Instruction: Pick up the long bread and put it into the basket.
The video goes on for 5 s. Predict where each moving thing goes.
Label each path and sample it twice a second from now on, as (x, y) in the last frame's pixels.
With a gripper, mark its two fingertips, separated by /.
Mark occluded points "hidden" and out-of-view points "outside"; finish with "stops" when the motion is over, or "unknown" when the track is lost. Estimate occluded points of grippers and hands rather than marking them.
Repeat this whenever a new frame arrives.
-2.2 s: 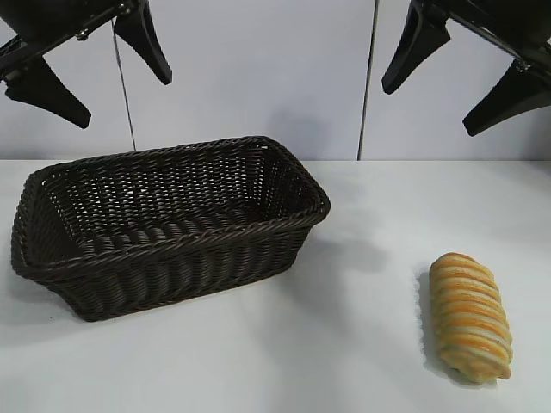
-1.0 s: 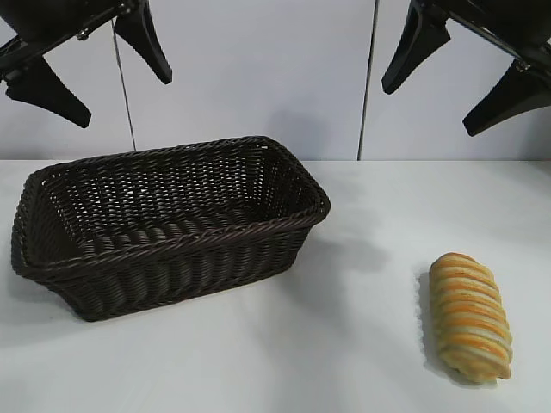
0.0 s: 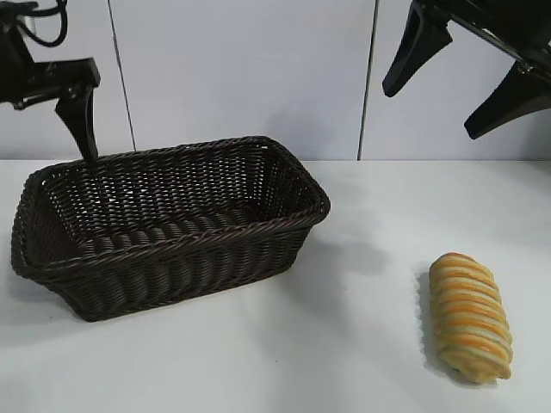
dark wicker basket: (170, 225) (168, 225) (165, 225) (174, 210) (226, 195) (258, 202) (258, 221) (258, 238) stops
left gripper: (4, 181)/(92, 166) (20, 212)/(80, 202) (35, 244)/(68, 238) (56, 225)/(75, 221) (105, 196)/(121, 190) (126, 201)/(157, 191) (116, 216)/(172, 202) (107, 231)/(187, 213) outside outside outside

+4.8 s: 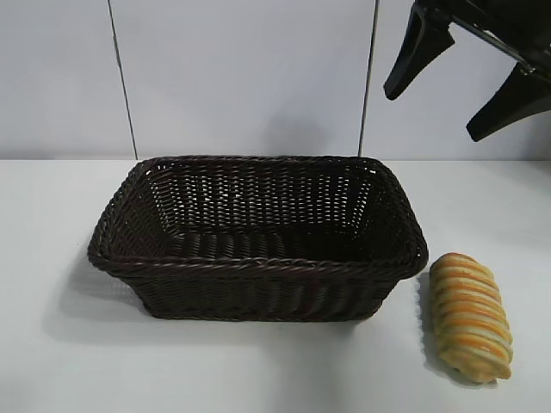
right gripper: (388, 98)/(471, 139) (388, 99)/(472, 140) (389, 99)/(472, 140) (389, 100)/(472, 140) (389, 100)/(472, 140) (394, 102)/(478, 141) (456, 85)/(535, 119) (493, 147)/(549, 175) (484, 227)/(549, 250) (477, 267)/(537, 285) (474, 281)/(513, 293)

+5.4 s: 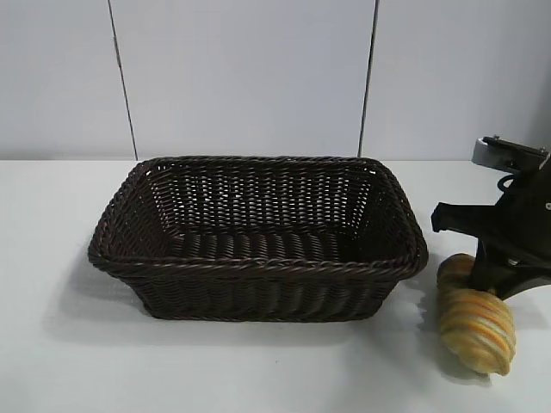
long striped bread: (474, 315) (495, 258) (451, 215) (357, 184) (297, 206) (287, 227) stops
right gripper: (473, 293)/(494, 299) (491, 230)/(512, 238) (448, 186)/(467, 193) (356, 155)/(372, 162) (296, 179)/(314, 185) (265, 170)/(322, 179) (287, 124)/(368, 133) (360, 75)/(444, 80) (511, 83)/(549, 86) outside outside

